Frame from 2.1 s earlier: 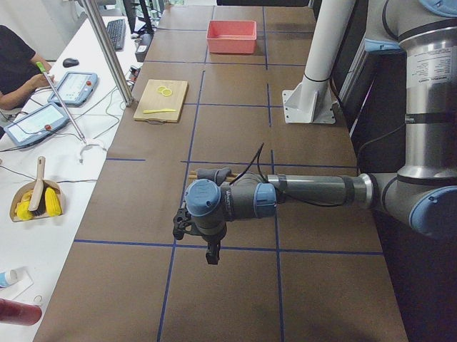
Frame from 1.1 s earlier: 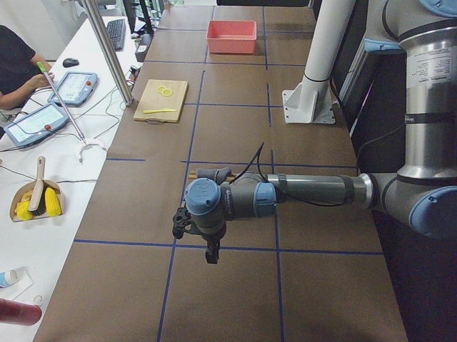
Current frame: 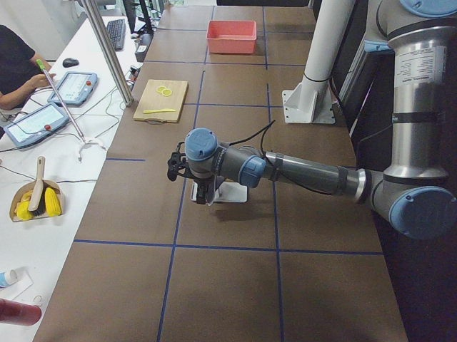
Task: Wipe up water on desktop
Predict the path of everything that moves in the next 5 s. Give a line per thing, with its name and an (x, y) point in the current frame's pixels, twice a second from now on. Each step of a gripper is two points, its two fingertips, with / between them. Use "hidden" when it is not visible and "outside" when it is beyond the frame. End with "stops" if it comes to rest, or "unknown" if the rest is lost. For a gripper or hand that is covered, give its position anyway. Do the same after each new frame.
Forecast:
dark gray cloth: (212, 184) (212, 184) (212, 184) (212, 184) (212, 184) (211, 185) (209, 183) (207, 182) (205, 163) (203, 137) (201, 112)
robot's left gripper: (203, 199)/(207, 175) (203, 186)/(205, 166) (202, 185)/(205, 166) (204, 183)/(206, 168) (204, 182)/(206, 169) (205, 179)/(206, 173) (206, 175)/(206, 175) (202, 171)/(202, 171) (189, 140)/(189, 140) (184, 116)/(184, 115) (194, 97)/(194, 97)
robot's right gripper: outside outside outside outside outside outside outside outside outside (213, 14)/(211, 10) (208, 36)/(205, 31)

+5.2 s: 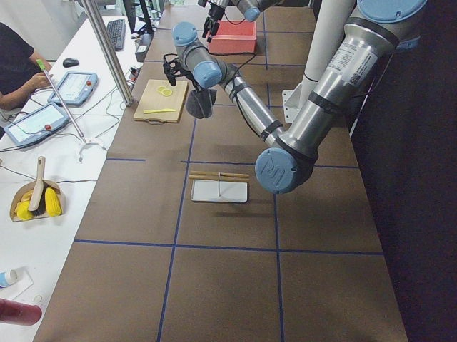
dark gray cloth: (201, 103) (203, 93) (208, 89) (215, 85) (221, 82) (222, 81) (223, 81) (224, 80) (225, 76) (227, 71) (230, 68)
robot's left gripper: (198, 92)/(198, 92) (201, 81)/(201, 81) (209, 77)/(209, 77) (215, 72)/(215, 72) (219, 69)/(219, 69) (221, 69)/(221, 68) (222, 68)/(222, 68) (222, 68)/(222, 68) (222, 75)/(218, 62) (205, 88)/(201, 70) (181, 101)/(181, 81)
robot's right gripper: (209, 41)/(204, 37) (222, 58)/(214, 53) (233, 67)/(224, 62) (237, 71)/(227, 66) (239, 73)/(229, 67) (238, 72)/(229, 67) (234, 71)/(230, 70) (232, 70)/(232, 69) (232, 68)/(232, 68) (233, 64)/(232, 64) (232, 57)/(232, 57)

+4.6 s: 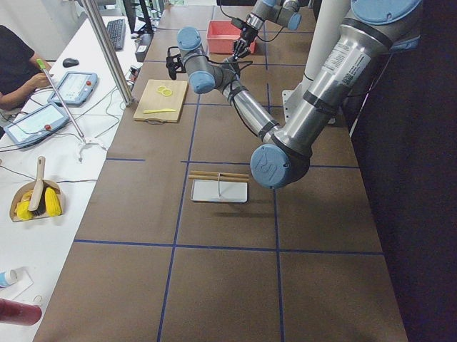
dark gray cloth: (228, 70) (231, 67) (235, 65) (233, 64) (225, 66) (218, 68) (216, 71) (223, 75) (236, 81) (241, 82) (237, 79)
robot's left gripper: (202, 90)/(198, 72) (175, 106)/(175, 86) (164, 141)/(170, 122) (175, 171)/(181, 152) (179, 184)/(186, 164) (179, 184)/(186, 164) (179, 184)/(186, 164) (180, 185)/(186, 165) (179, 187)/(185, 167) stops
robot's right gripper: (233, 63)/(233, 63) (232, 56)/(232, 55) (237, 51)/(236, 50) (242, 61)/(242, 60) (239, 68)/(239, 68) (220, 68)/(220, 68) (212, 64)/(212, 64) (224, 72)/(224, 71) (243, 79)/(243, 78) (255, 81)/(254, 81) (247, 79)/(247, 78)

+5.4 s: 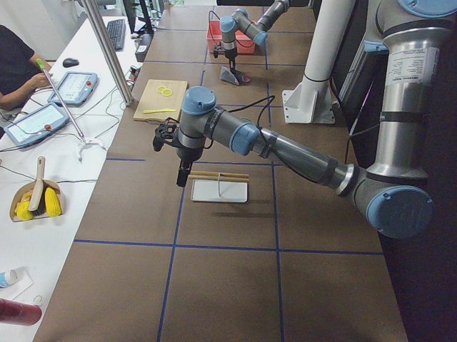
dark gray cloth: (234, 76) (225, 61) (216, 46) (221, 28) (227, 19) (227, 29) (226, 38) stops
robot's left gripper: (182, 186)/(188, 165) (183, 187)/(189, 166) (186, 190)/(191, 169) (187, 191)/(192, 170) (187, 191)/(192, 170) (191, 198)/(196, 176) (198, 212)/(203, 190) (206, 238)/(211, 214) (210, 260)/(216, 233) stops
robot's right gripper: (234, 73)/(234, 72) (221, 63)/(221, 62) (216, 42)/(216, 42) (223, 13)/(223, 13) (231, 6)/(231, 5) (233, 4)/(233, 4) (231, 3)/outside outside (228, 1)/outside stops

